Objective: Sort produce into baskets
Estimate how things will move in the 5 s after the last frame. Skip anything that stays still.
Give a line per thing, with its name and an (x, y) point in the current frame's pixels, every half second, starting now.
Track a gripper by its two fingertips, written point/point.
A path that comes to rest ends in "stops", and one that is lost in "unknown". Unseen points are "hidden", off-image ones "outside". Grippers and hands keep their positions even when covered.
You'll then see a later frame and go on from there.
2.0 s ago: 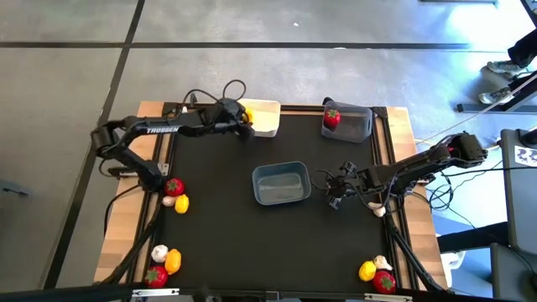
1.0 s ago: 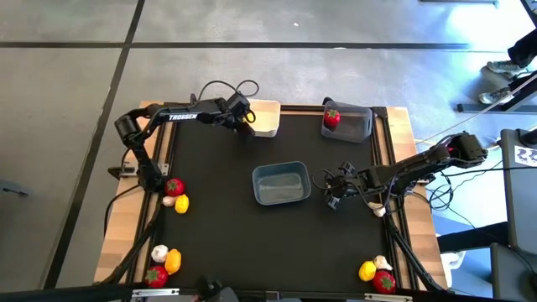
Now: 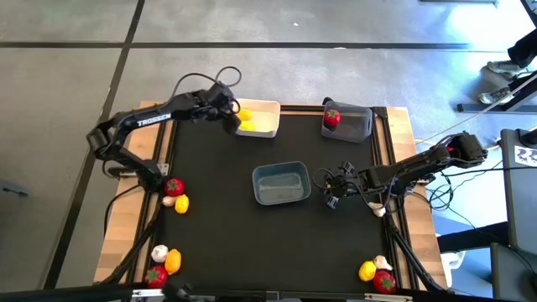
left gripper: (227, 118)/(234, 103) (200, 110)/(209, 96) (192, 111)/(203, 97) (185, 113)/(197, 98) (182, 115)/(194, 100) (181, 116)/(192, 103) (181, 114)/(190, 104) (183, 111)/(190, 103) (189, 105)/(195, 96) (205, 100)/(212, 92) (226, 115)/(231, 107)

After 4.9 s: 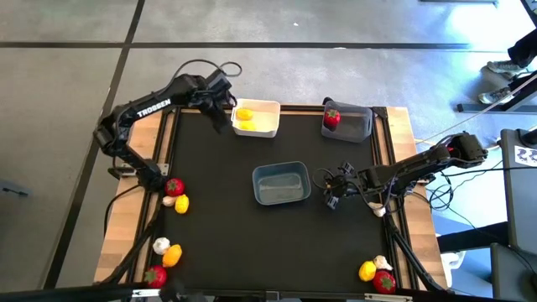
white garlic bulb: hidden (247, 136) (268, 147) (283, 157) (292, 161) (292, 159) (293, 162) (295, 172) hidden hidden hidden
left gripper: (221, 109)/(227, 101) (245, 141)/(250, 131) (266, 152)/(270, 142) (282, 162)/(285, 152) (291, 166)/(294, 156) (289, 165)/(293, 154) (281, 169)/(286, 151) (262, 177)/(266, 158) (260, 184)/(263, 164) (257, 190)/(259, 170) (256, 192)/(258, 173)
right gripper: (322, 191)/(323, 185) (310, 189)/(315, 174) (293, 179)/(299, 161) (288, 174)/(293, 158) (288, 170)/(292, 157) (290, 165)/(293, 156) (291, 167)/(294, 158) (292, 176)/(295, 168) (290, 178)/(291, 169) (287, 179)/(288, 170) (286, 180)/(287, 171)

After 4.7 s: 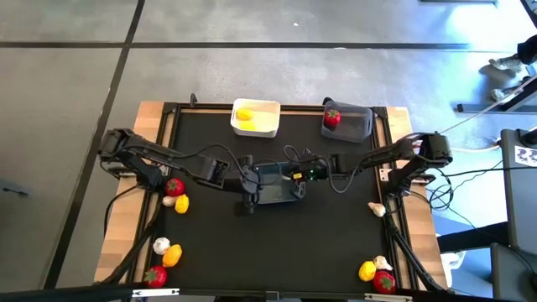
right gripper: (286, 180)/(287, 170) (286, 180)/(286, 171) (285, 181)/(286, 170) (296, 184)/(298, 169) (322, 188)/(325, 173) (347, 194)/(352, 178) (361, 206)/(366, 190) (369, 214)/(373, 198) (373, 216)/(379, 200) stops

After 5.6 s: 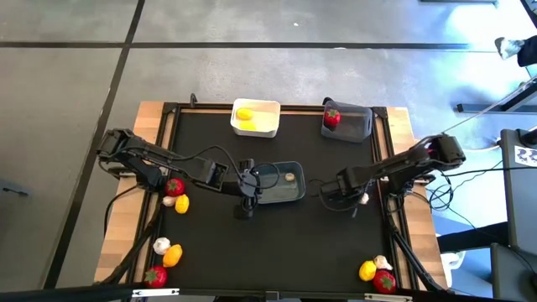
pinkish garlic bulb: (362, 197) hidden hidden (293, 177) (283, 173) (278, 175) stops
left gripper: (256, 195)/(258, 176) (256, 195)/(258, 176) (249, 194)/(252, 174) (236, 195)/(238, 175) (230, 197)/(232, 178) (229, 197)/(232, 178) (230, 196)/(232, 177) (231, 196)/(233, 177) (225, 198)/(228, 179) (208, 204)/(213, 185) (188, 210)/(197, 192)
right gripper: (361, 202)/(366, 192) (332, 187)/(336, 178) (312, 184)/(315, 174) (290, 181)/(294, 172) (281, 177)/(283, 168) (276, 178)/(278, 170) (277, 180)/(279, 169) (277, 183)/(280, 167) (278, 183)/(281, 167) stops

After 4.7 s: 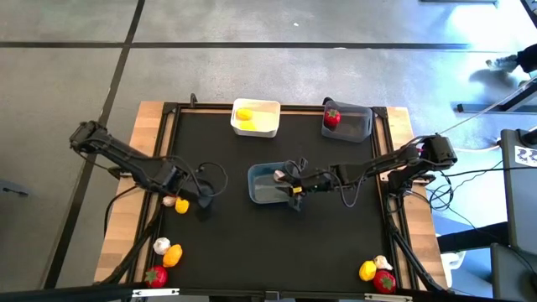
yellow lemon: (182, 204) (182, 204) (182, 204) (183, 205) (189, 202) (201, 194) (223, 182) (237, 165) (242, 146) (243, 127) (243, 117)
left gripper: (200, 206)/(206, 188) (181, 211)/(192, 195) (177, 211)/(189, 197) (178, 211)/(188, 199) (185, 207)/(193, 196) (199, 201)/(205, 189) (222, 189)/(226, 176) (238, 171)/(239, 158) (243, 153)/(241, 140) (244, 134)/(241, 121) (244, 123)/(242, 110)

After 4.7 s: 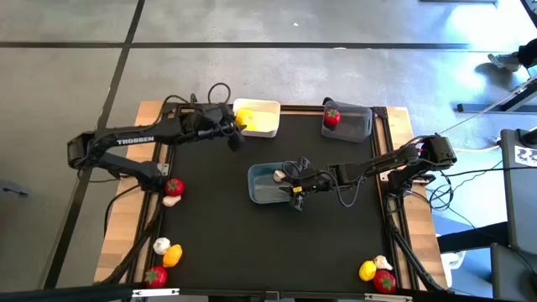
left gripper: (245, 128)/(241, 115) (243, 121)/(242, 108) (242, 118)/(244, 105) (240, 123)/(242, 109) (234, 129)/(237, 114) (229, 136)/(232, 119) (221, 149)/(225, 131) (215, 164)/(219, 145) (216, 166)/(219, 147) (214, 167)/(217, 149) (202, 177)/(206, 158)

